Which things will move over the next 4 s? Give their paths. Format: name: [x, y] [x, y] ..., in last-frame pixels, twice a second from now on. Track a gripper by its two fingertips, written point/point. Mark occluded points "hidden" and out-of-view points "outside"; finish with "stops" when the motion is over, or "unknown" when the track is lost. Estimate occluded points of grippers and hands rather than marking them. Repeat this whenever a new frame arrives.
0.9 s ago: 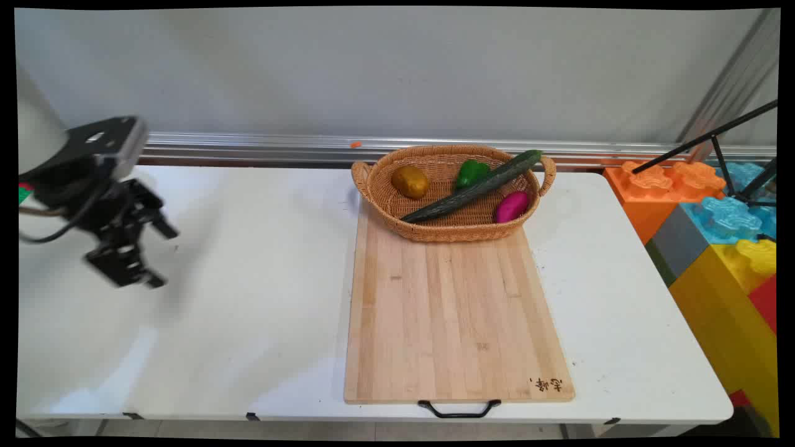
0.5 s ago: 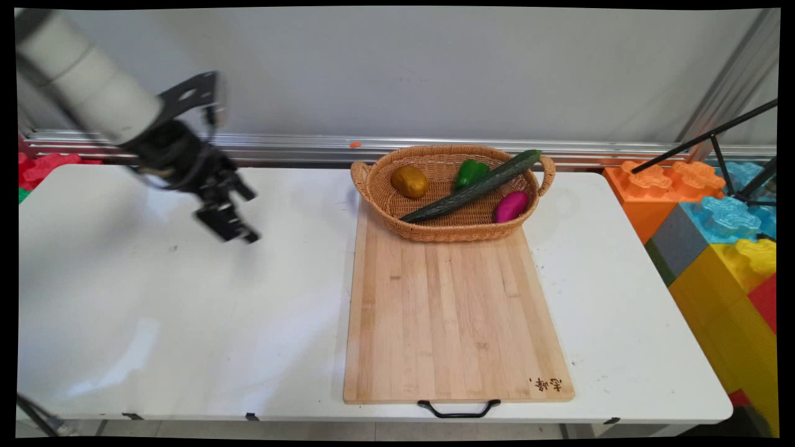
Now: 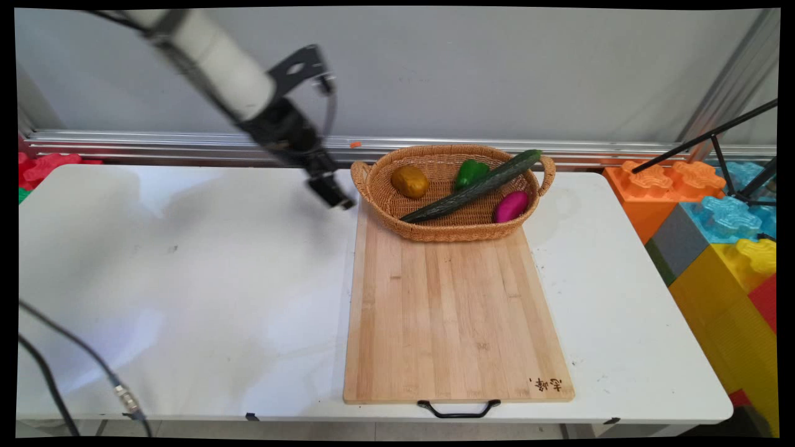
green cucumber: [476, 189] [475, 189] [475, 189] [475, 189] [478, 187] [481, 151] [510, 150] [489, 203] [461, 241]
robot gripper: [352, 205]/[337, 173] [395, 205]/[382, 180] [437, 206]/[427, 188] [460, 207]/[450, 192] [470, 205]/[460, 191] [472, 171]/[463, 157] [496, 171]/[486, 156] [467, 221]/[462, 205] [441, 255]/[437, 239]

